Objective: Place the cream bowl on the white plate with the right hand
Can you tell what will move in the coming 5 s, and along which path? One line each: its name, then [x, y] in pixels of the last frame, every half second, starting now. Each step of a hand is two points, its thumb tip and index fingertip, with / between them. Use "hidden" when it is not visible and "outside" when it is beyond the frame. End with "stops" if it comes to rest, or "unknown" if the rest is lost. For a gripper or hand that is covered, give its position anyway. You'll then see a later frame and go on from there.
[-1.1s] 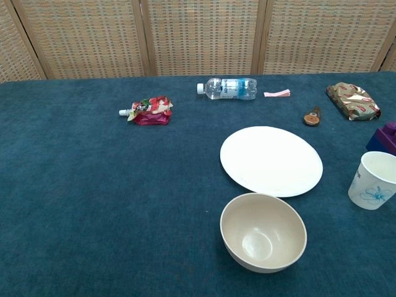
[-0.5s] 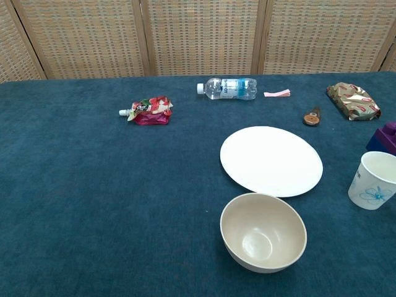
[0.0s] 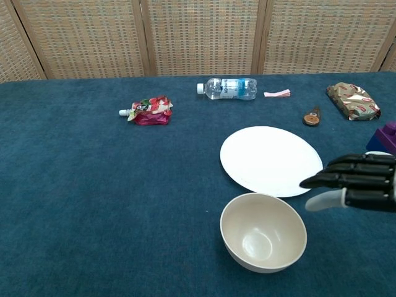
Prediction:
cream bowl: [264, 233] [264, 233] [261, 232] [246, 202] [260, 127] [265, 123] [267, 132] [275, 148] stops
right robot hand: [395, 272]/[306, 207] [350, 285]/[269, 242] [308, 259]/[288, 251] [287, 208]/[280, 204] [290, 130]/[285, 124] [288, 126]/[284, 120] [288, 136]/[285, 131] [288, 164]/[258, 133] [319, 173]/[271, 126] [369, 183]/[322, 142] [395, 185]/[364, 157]

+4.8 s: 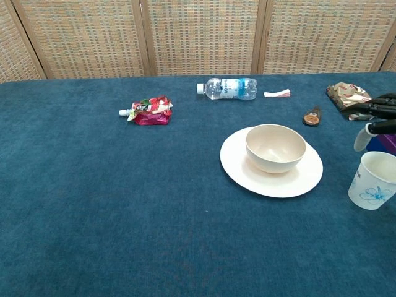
white paper cup with blue flower: [375, 180] [373, 179] [362, 172] [326, 124] [287, 123] [275, 128] [278, 134] [273, 140] [276, 141] stops
right robot hand: [395, 186]/[357, 150] [395, 185]/[373, 168] [384, 175]/[377, 170] [347, 124]/[342, 118] [303, 122]/[298, 116] [287, 128]/[284, 121] [293, 135]/[284, 125] [305, 145]/[275, 119] [339, 153]/[295, 108] [359, 157]/[307, 102] outside

